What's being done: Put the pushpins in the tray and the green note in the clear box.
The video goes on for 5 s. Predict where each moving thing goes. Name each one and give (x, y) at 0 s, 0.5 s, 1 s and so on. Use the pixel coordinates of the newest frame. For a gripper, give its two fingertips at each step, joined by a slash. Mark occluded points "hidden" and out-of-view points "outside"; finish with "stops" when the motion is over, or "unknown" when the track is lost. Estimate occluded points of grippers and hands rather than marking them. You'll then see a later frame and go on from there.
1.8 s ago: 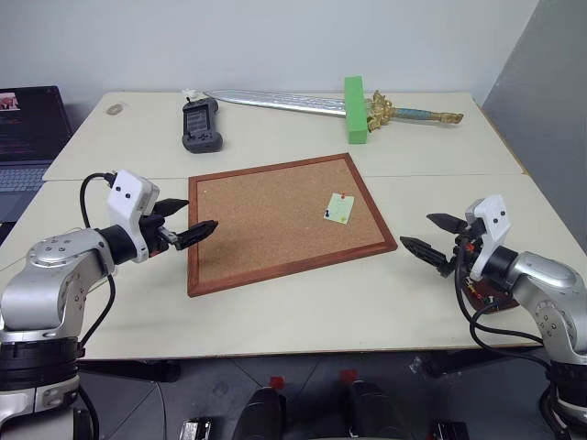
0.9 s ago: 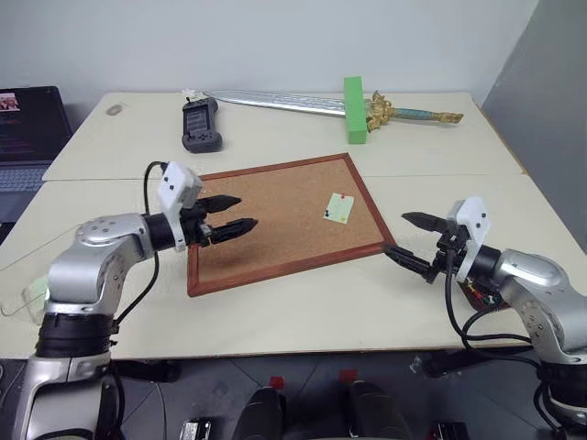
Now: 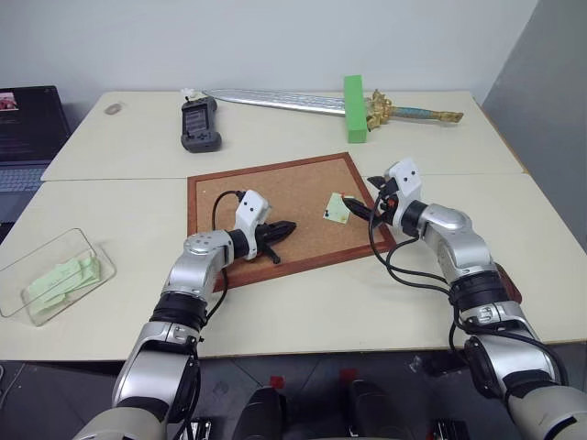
right gripper: (367, 179)/(342, 198) (354, 185)/(329, 202) (345, 190)/(329, 200) (342, 192)/(334, 197) (339, 192)/(332, 196) (337, 192)/(328, 196) (336, 193)/(332, 196) (335, 193)/(333, 195) (335, 192)/(333, 195) stops

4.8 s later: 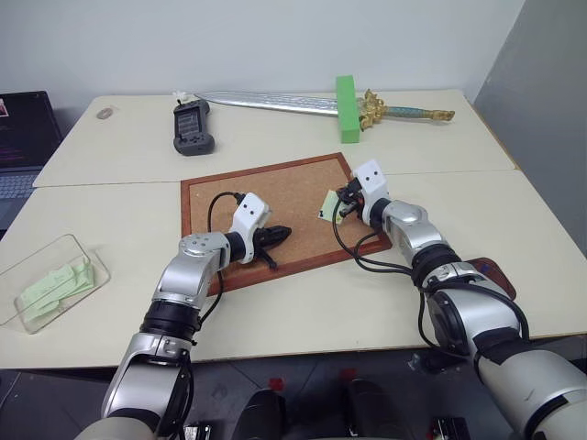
red pushpin: hidden hidden (341, 192) (341, 194) (338, 194) (333, 204) (340, 193) (358, 190) (416, 192) hidden hidden
right gripper: (338, 190)/(336, 192) (340, 189)/(338, 191) (340, 189)/(338, 192) (340, 192)/(338, 195) (337, 191)/(335, 194) (332, 202)/(330, 205) (338, 190)/(337, 194) (357, 187)/(355, 190) (433, 208)/(430, 212) (492, 270)/(489, 273) (500, 277)/(495, 280)

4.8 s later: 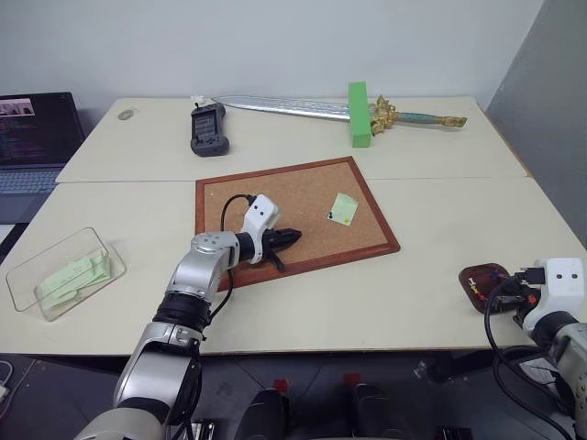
yellow pushpin: (347, 221) (347, 221) (347, 221) (346, 220) (346, 220) (344, 220) (343, 220) (341, 217) (346, 211) (377, 214) (452, 249)
right gripper: (500, 278)/(497, 280) (500, 275)/(493, 280) (482, 263)/(470, 271) (404, 231)/(394, 240) (351, 213)/(344, 223) (346, 212)/(338, 222) (341, 212)/(333, 222) (339, 213)/(336, 218) (345, 208)/(344, 211) (376, 211)/(374, 215) (451, 246)/(449, 249)

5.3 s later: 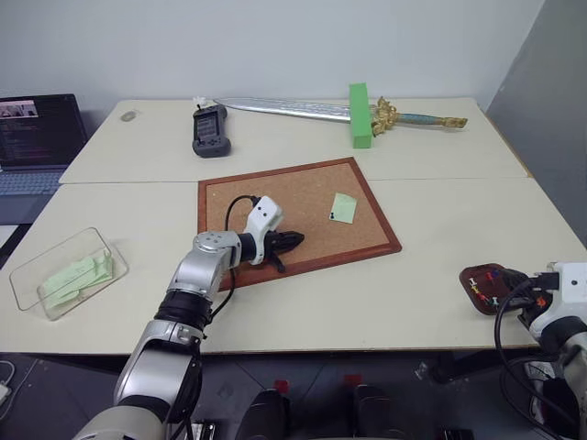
red pushpin: (490, 276) (490, 276) (490, 276) hidden (482, 272) (477, 269) (476, 269) (475, 269) hidden hidden hidden
yellow pushpin: (501, 272) (489, 278) (483, 286) hidden (477, 282) (471, 279) (469, 278) (469, 278) hidden hidden hidden
black pushpin: (332, 215) (333, 215) (332, 215) (330, 214) (327, 214) (321, 215) (320, 215) (321, 214) (332, 205) (342, 197) (337, 210)
green note: (343, 208) (344, 208) (343, 208) (341, 207) (337, 206) (332, 206) (331, 206) (334, 204) (345, 195) (356, 186) (352, 193)
left gripper: (304, 235)/(305, 237) (305, 235)/(306, 237) (305, 234)/(305, 237) (303, 234)/(303, 237) (299, 235)/(299, 238) (294, 236)/(294, 239) (293, 236)/(294, 239) (293, 234)/(295, 237) (295, 223)/(300, 228) (297, 212)/(305, 218) (313, 202)/(321, 207)
right gripper: (500, 269)/(498, 272) (503, 274)/(493, 281) (481, 261)/(471, 268) (380, 216)/(369, 227) (334, 210)/(325, 219) (325, 209)/(315, 218) (320, 210)/(313, 217) (318, 211)/(316, 214) (328, 203)/(326, 206) (338, 195)/(336, 199) (333, 207)/(332, 212)

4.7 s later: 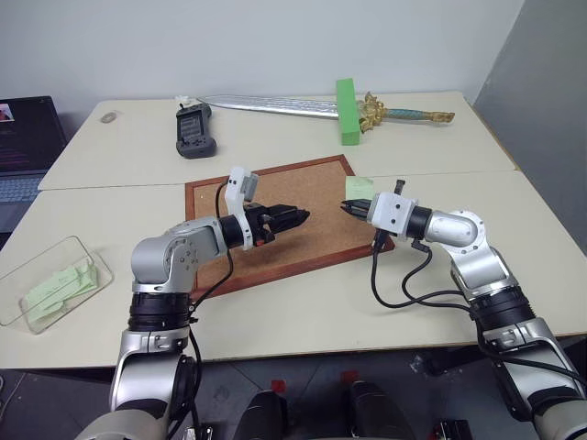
black pushpin: (345, 204) (332, 214) (326, 218) (321, 219) (318, 219) (318, 217) (310, 216) (311, 215) (422, 238) (488, 266) (487, 276)
green note: (360, 192) (347, 194) (341, 197) (336, 198) (333, 197) (329, 199) (328, 209) (326, 213) (345, 225) (377, 251) (382, 256)
left gripper: (298, 207)/(310, 213) (323, 199)/(329, 203) (334, 194)/(341, 197) (338, 194)/(344, 196) (338, 194)/(341, 195) (335, 195)/(337, 197) (333, 203)/(334, 206) (331, 207)/(332, 210) (351, 219)/(353, 222) (385, 247)/(386, 250) (390, 253)/(391, 255)
right gripper: (341, 202)/(340, 206) (328, 211)/(327, 216) (323, 216)/(322, 221) (317, 217)/(316, 222) (314, 216)/(314, 222) (314, 215)/(314, 220) (307, 213)/(306, 218) (308, 213)/(307, 217) (422, 234)/(417, 237) (488, 262)/(484, 265) (490, 271)/(482, 276)

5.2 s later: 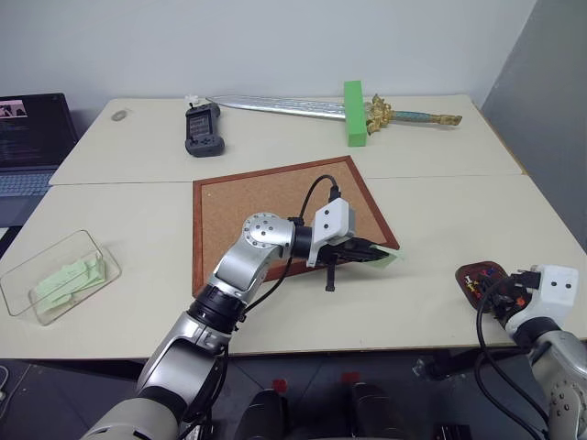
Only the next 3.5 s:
green note: (381, 256) (377, 253) (361, 241) (272, 202) (121, 197) (96, 231) (72, 264) (66, 277)
left gripper: (389, 252)/(390, 255) (387, 250)/(388, 253) (370, 238)/(371, 241) (277, 193)/(279, 196) (123, 188)/(126, 189) (80, 214)/(82, 215) (36, 240)/(39, 241) (19, 249)/(26, 249)
right gripper: (490, 272)/(479, 279) (495, 266)/(475, 273) (479, 254)/(456, 265) (395, 227)/(378, 264) (353, 228)/(344, 280) (341, 221)/(333, 276) (328, 214)/(322, 272) (323, 210)/(317, 269)

